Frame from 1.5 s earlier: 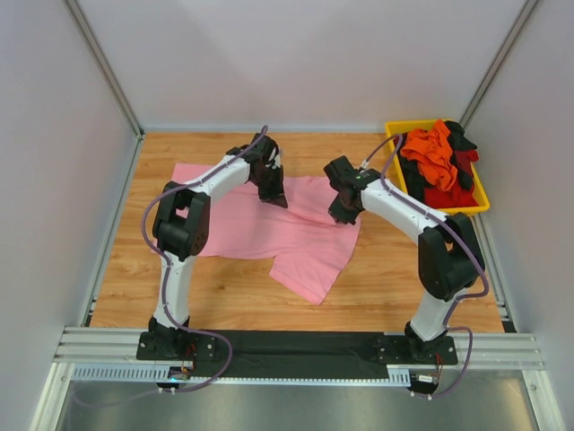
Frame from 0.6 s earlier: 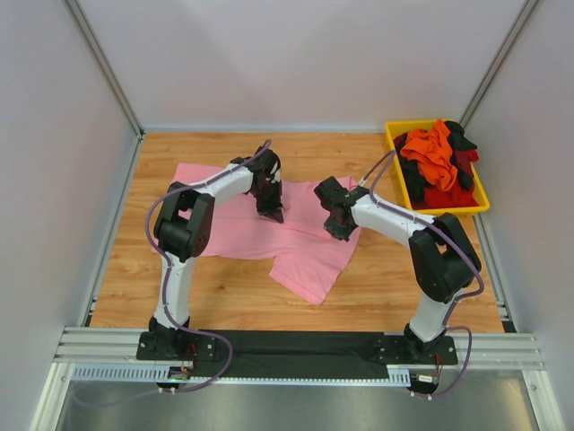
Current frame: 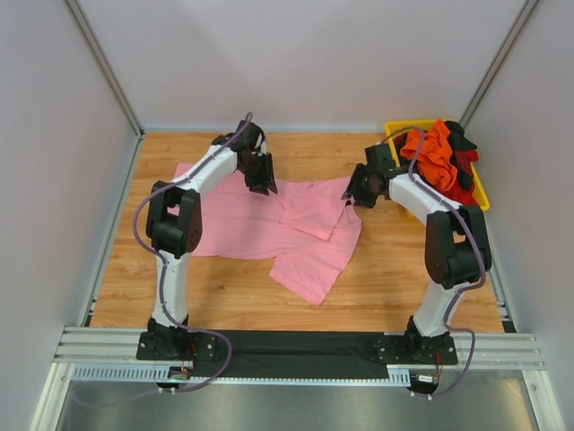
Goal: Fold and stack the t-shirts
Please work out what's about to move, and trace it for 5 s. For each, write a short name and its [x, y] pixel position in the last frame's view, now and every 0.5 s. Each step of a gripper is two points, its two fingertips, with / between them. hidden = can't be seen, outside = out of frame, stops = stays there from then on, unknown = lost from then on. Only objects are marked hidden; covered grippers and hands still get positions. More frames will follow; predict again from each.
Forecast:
robot's left gripper: [269, 193]/[276, 192] [230, 186]/[236, 182] [229, 184]/[235, 180] [230, 183]/[236, 180] [228, 176]/[234, 172] [220, 175]/[225, 171] [222, 174]/[228, 169] [197, 193]/[207, 187] [171, 243]/[183, 231] [164, 250]/[173, 238] [164, 256]/[172, 242]
robot's right gripper: [343, 199]/[353, 204] [343, 175]/[351, 179] [343, 176]/[350, 180] [344, 179]/[350, 182] [348, 181]/[348, 181] [355, 182]/[355, 182] [355, 175]/[360, 178] [339, 215]/[347, 218] [314, 297]/[322, 292] [312, 304]/[319, 298] [318, 298]/[318, 298]

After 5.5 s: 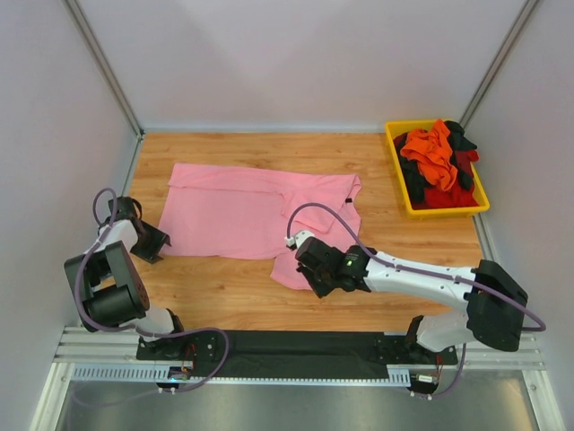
pink t-shirt: [265, 221] [265, 218] [265, 213] [261, 203] stops
robot's left gripper: [162, 257]/[168, 246] [162, 245]/[162, 245] [162, 218]/[162, 218] [164, 206]/[164, 206] [171, 194]/[171, 194] [173, 192]/[173, 192] [170, 194]/[174, 189] [157, 197]/[168, 187] [170, 218]/[181, 210] [168, 217]/[179, 209] [171, 212]/[171, 212]
robot's right gripper: [315, 288]/[315, 288] [319, 273]/[319, 273] [328, 235]/[328, 235] [329, 199]/[329, 199] [341, 191]/[341, 191] [341, 177]/[341, 177] [338, 176]/[338, 176] [333, 169]/[341, 166] [336, 216]/[346, 215] [340, 220]/[350, 220] [348, 230]/[348, 230]

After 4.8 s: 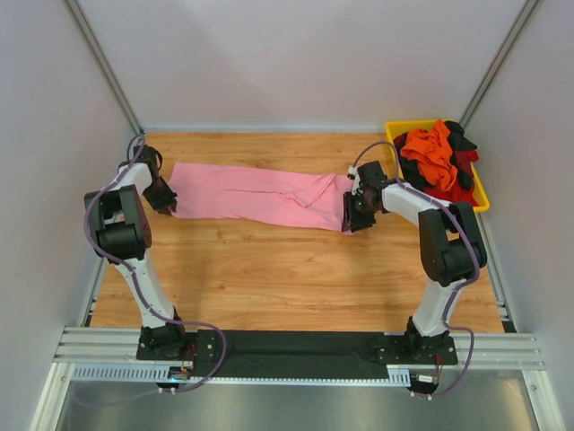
pink t-shirt: [262, 196] [264, 205] [267, 215] [268, 219] [268, 219] [268, 219] [268, 219] [269, 219] [275, 221] [281, 222] [283, 223]
robot's left gripper: [171, 213]/[174, 211] [168, 213]/[168, 213] [166, 230]/[173, 225] [191, 216]/[206, 208] [228, 233]/[240, 227] [229, 230]/[241, 225] [229, 230]/[240, 225] [228, 230]/[240, 225] [229, 230]/[242, 221] [215, 233]/[229, 223] [222, 185]/[236, 177]
robot's right gripper: [343, 230]/[350, 230] [354, 233]/[354, 233] [361, 262]/[363, 263] [345, 231]/[353, 235] [317, 229]/[325, 235] [309, 225]/[315, 230] [307, 209]/[308, 210] [299, 200]/[302, 202] [318, 213]/[324, 217] [341, 225]/[346, 229] [348, 213]/[355, 218]

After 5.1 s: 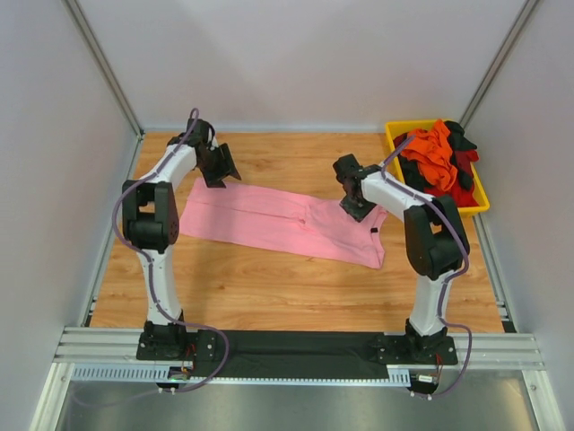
pink t-shirt: [283, 223] [276, 212] [267, 201] [266, 201] [266, 200] [268, 199] [268, 199] [268, 201] [264, 210] stops
robot's left gripper: [226, 186]/[240, 178] [202, 191]/[214, 181] [183, 203]/[197, 193] [195, 185]/[213, 180] [196, 222]/[213, 217] [198, 210]/[215, 204] [214, 218]/[223, 218] [217, 237]/[217, 237] [216, 250]/[216, 250] [210, 250]/[218, 248] [216, 260]/[225, 257]
robot's right gripper: [352, 213]/[358, 219] [352, 202]/[358, 207] [333, 167]/[341, 171] [348, 172]/[353, 176] [356, 195]/[360, 199] [356, 182]/[362, 184] [347, 179]/[356, 183] [358, 202]/[367, 207] [358, 206]/[363, 211] [347, 191]/[348, 193] [352, 193]/[353, 194]

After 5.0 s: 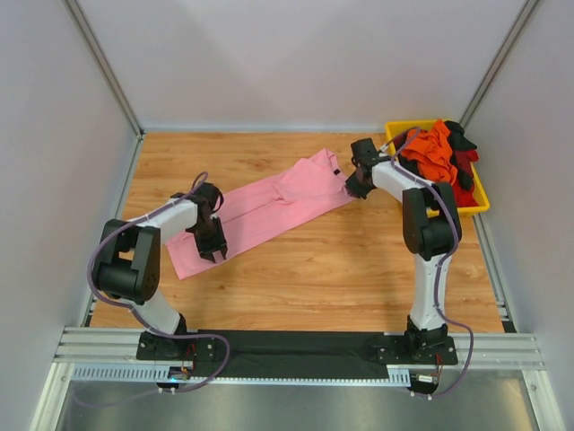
pink t-shirt: [263, 213] [272, 207] [275, 206] [274, 208] [274, 211] [274, 219] [274, 225] [276, 226] [277, 224] stops
robot's left gripper: [216, 260]/[225, 257] [227, 245]/[236, 242] [229, 265]/[238, 264] [226, 250]/[226, 250] [224, 272]/[224, 272] [238, 285]/[238, 285] [243, 293]/[243, 293] [248, 295]/[248, 295] [252, 254]/[265, 253] [204, 255]/[217, 252] [211, 270]/[211, 270]
robot's right gripper: [352, 193]/[353, 194] [359, 176]/[361, 177] [359, 169]/[364, 171] [363, 183]/[369, 186] [363, 197]/[371, 201] [355, 191]/[366, 199] [358, 174]/[367, 182] [356, 167]/[357, 168] [352, 151]/[355, 153] [339, 178]/[349, 184] [292, 252]/[303, 256]

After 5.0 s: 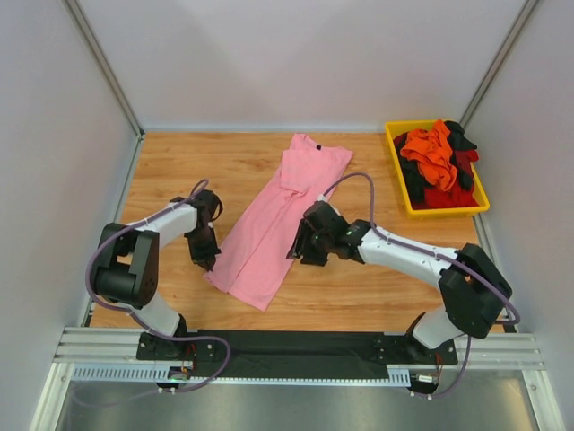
pink t-shirt: [279, 222] [280, 225] [280, 225] [283, 228] [289, 231] [292, 232] stops
robot's left gripper: [211, 271]/[211, 271] [204, 282]/[214, 279] [250, 268]/[250, 268] [261, 297]/[261, 297] [276, 307]/[276, 307] [287, 307]/[296, 309] [255, 260]/[268, 261] [234, 295]/[235, 295] [235, 299]/[235, 299] [237, 305]/[241, 304] [243, 297]/[243, 297]
robot's right gripper: [289, 256]/[301, 260] [283, 275]/[295, 278] [316, 192]/[317, 192] [311, 160]/[311, 160] [335, 157]/[336, 158] [337, 151]/[339, 153] [344, 145]/[354, 153] [311, 184]/[315, 187] [309, 177]/[313, 179] [324, 163]/[328, 165] [330, 159]/[338, 163]

